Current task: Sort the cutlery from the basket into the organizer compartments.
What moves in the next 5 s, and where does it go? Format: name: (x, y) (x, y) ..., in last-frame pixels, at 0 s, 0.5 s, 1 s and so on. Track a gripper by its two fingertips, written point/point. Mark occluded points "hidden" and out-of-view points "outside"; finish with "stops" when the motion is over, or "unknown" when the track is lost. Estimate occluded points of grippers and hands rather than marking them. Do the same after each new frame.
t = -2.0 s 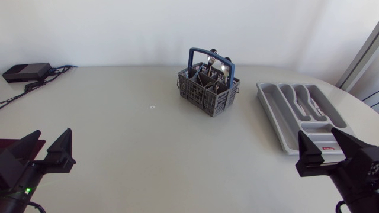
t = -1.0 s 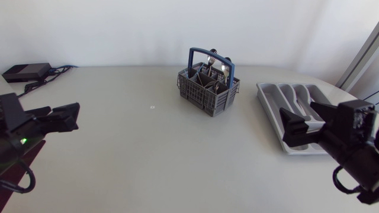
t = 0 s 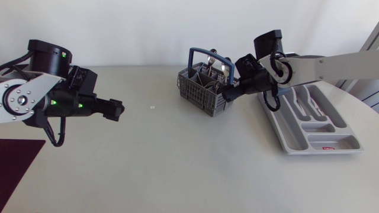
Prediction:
gray cutlery basket with blue handle: (208, 88) (208, 88) (215, 95) (219, 119) (221, 124) (217, 124) (207, 124) (197, 123) (182, 122) stops
light blue straw: (200, 70) (200, 70) (206, 77) (209, 98) (210, 103) (205, 104) (193, 108) (182, 111) (167, 114) stops
white plastic spoon: (208, 86) (208, 86) (214, 94) (218, 120) (219, 125) (216, 125) (209, 124) (201, 123) (189, 122) stops
metal teaspoon: (216, 92) (216, 92) (221, 103) (229, 129) (231, 135) (228, 135) (221, 133) (214, 131) (202, 127) stops
robot's left gripper: (102, 107)/(126, 114) (109, 107)/(131, 113) (108, 102)/(130, 108) (117, 113)/(138, 119) (148, 107)/(159, 111) (174, 103)/(175, 104) (185, 114)/(185, 114) (162, 123)/(162, 123) (143, 132)/(143, 132) (145, 131)/(145, 131) (149, 117)/(149, 117)
robot's right gripper: (223, 95)/(241, 87) (222, 82)/(232, 78) (227, 89)/(230, 88) (240, 124)/(243, 122) (252, 137)/(268, 126) (267, 139)/(269, 137) (252, 140)/(253, 139) (233, 126)/(234, 125) (215, 113)/(215, 113) (225, 114)/(229, 111) (223, 122)/(232, 113)

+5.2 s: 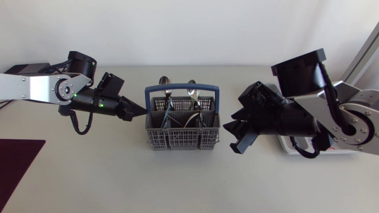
light blue straw: (166, 114) (166, 114) (166, 114) (166, 114) hidden hidden hidden hidden hidden hidden (262, 105)
robot's left gripper: (148, 116)/(148, 116) (143, 110)/(143, 110) (129, 118)/(130, 119) (129, 139)/(130, 141) (129, 138)/(130, 139) (130, 140)/(131, 142) (131, 144)/(131, 146) stops
robot's right gripper: (223, 128)/(232, 118) (216, 135)/(224, 124) (192, 138)/(200, 125) (170, 138)/(176, 126) (162, 133)/(166, 125) (161, 127)/(162, 125) (159, 123)/(159, 123) (156, 120)/(156, 120) (151, 104)/(151, 104) (170, 93)/(170, 92) (267, 95)/(267, 95)

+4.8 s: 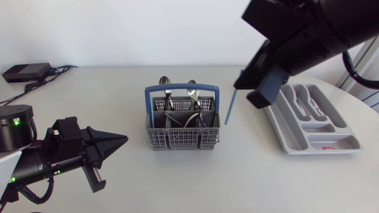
light blue straw: (233, 98) (286, 113) (296, 119) (289, 119) (285, 123) (283, 125) (283, 125) (283, 125) hidden hidden hidden
robot's left gripper: (128, 142)/(129, 144) (131, 143)/(132, 145) (128, 143)/(129, 145) (127, 143)/(128, 145) (128, 144)/(129, 146) (128, 142)/(129, 144) (144, 139)/(145, 141) (179, 118)/(182, 123) (189, 114)/(193, 122) (191, 116)/(196, 125) (191, 114)/(196, 123)
robot's right gripper: (235, 88)/(235, 88) (294, 98)/(294, 98) (299, 110)/(299, 110) (287, 105)/(287, 104) (278, 103)/(283, 102) (267, 91)/(280, 84) (246, 112)/(259, 99) (243, 138)/(256, 123) (246, 148)/(258, 132) (244, 148)/(257, 133) (244, 151)/(257, 135)

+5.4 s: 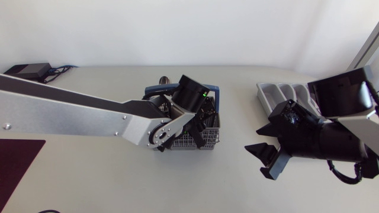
white plastic spoon: hidden hidden hidden hidden hidden (198, 96) (206, 93) (214, 91) (219, 92) (226, 97) (239, 124)
robot's left gripper: (194, 112)/(198, 121) (194, 113)/(197, 120) (195, 117)/(195, 118) (193, 116)/(193, 116) (193, 90)/(193, 90) (204, 76)/(204, 76) (214, 83)/(214, 83) (216, 81)/(216, 81) (213, 81)/(215, 82) (200, 72)/(218, 83) outside/(192, 1)
robot's right gripper: (245, 150)/(257, 134) (243, 151)/(256, 134) (242, 153)/(255, 136) (241, 156)/(253, 139) (238, 156)/(251, 137) (227, 133)/(241, 114) (212, 109)/(228, 95) (209, 103)/(220, 94) (213, 100)/(214, 98) (220, 102)/(220, 102) (232, 144)/(232, 144)

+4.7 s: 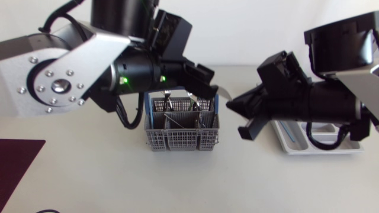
white plastic spoon: (232, 102) (245, 138) (285, 134) (308, 136) (330, 138) (332, 145) (333, 146) (333, 146) (333, 146) (333, 146) hidden
robot's left gripper: (192, 68)/(213, 79) outside (189, 68)/(209, 79) (197, 94)/(214, 107) (200, 101)/(216, 114) (200, 98)/(216, 111) (191, 111)/(205, 123) (193, 108)/(206, 118) (194, 114)/(204, 123) (196, 116)/(201, 121) (197, 117)/(200, 120)
robot's right gripper: (225, 107)/(225, 107) (241, 144)/(241, 144) (282, 141)/(282, 141) (315, 141)/(315, 140) (328, 143)/(328, 142) (328, 148)/(329, 138) (322, 142)/(328, 123) (300, 152)/(309, 130) (289, 161)/(298, 137) (287, 162)/(297, 137) (287, 166)/(297, 140)

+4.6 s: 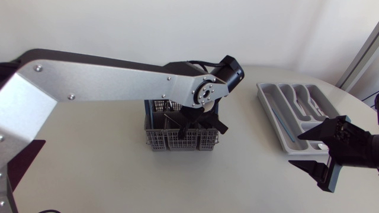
metal teaspoon: hidden hidden hidden hidden (213, 102) (216, 112) (226, 126) (226, 128) (226, 131) (234, 140) (263, 146)
robot's left gripper: (196, 117)/(201, 121) (198, 116)/(200, 119) (204, 116)/(204, 116) (207, 112)/(207, 112) (201, 76)/(202, 76) (200, 99)/(201, 99) (212, 117)/(212, 117) (212, 119)/(212, 119) (210, 120)/(210, 121) (202, 90)/(219, 97) (167, 60)/(187, 66)
robot's right gripper: (287, 164)/(297, 139) (287, 167)/(296, 141) (286, 171)/(295, 145) (281, 172)/(290, 144) (267, 165)/(280, 135) (255, 149)/(272, 117) (228, 139)/(240, 116) (222, 132)/(226, 125) (223, 129)/(223, 129) (225, 147)/(225, 147) (261, 153)/(261, 152)

